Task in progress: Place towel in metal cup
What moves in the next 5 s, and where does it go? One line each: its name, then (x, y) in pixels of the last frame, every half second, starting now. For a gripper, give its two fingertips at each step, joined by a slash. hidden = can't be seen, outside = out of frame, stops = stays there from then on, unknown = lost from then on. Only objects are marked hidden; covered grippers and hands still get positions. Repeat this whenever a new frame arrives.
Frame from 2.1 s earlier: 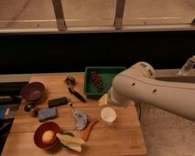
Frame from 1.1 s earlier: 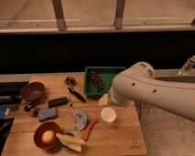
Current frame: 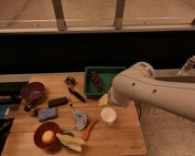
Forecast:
light blue towel: (80, 120) (80, 120) (80, 120) (80, 120) (80, 120) (80, 120) (80, 120) (81, 120) (81, 120) (79, 120) (77, 118)
robot's right gripper: (102, 105)/(123, 105) (97, 108)/(119, 106) (73, 114)/(94, 106) (69, 115)/(90, 106) (67, 117)/(87, 107) (67, 115)/(85, 107) (70, 116)/(88, 108) (73, 118)/(90, 111) (76, 122)/(92, 116) (77, 123)/(85, 120) (79, 121)/(80, 120)

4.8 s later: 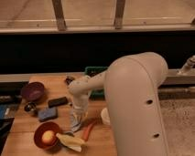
light blue towel: (76, 121) (77, 113) (70, 104) (62, 94) (61, 93) (47, 100) (35, 105) (30, 107) (25, 109) (23, 109) (27, 108)
robot's right gripper: (79, 122)/(81, 121) (80, 115)/(82, 114) (76, 100)/(77, 100) (64, 92)/(65, 92) (64, 92)/(66, 92) (53, 98)/(54, 98) (40, 104)/(41, 103) (34, 106)/(35, 105) (29, 109)/(32, 106) (21, 114)/(33, 102) (21, 111)/(36, 97)

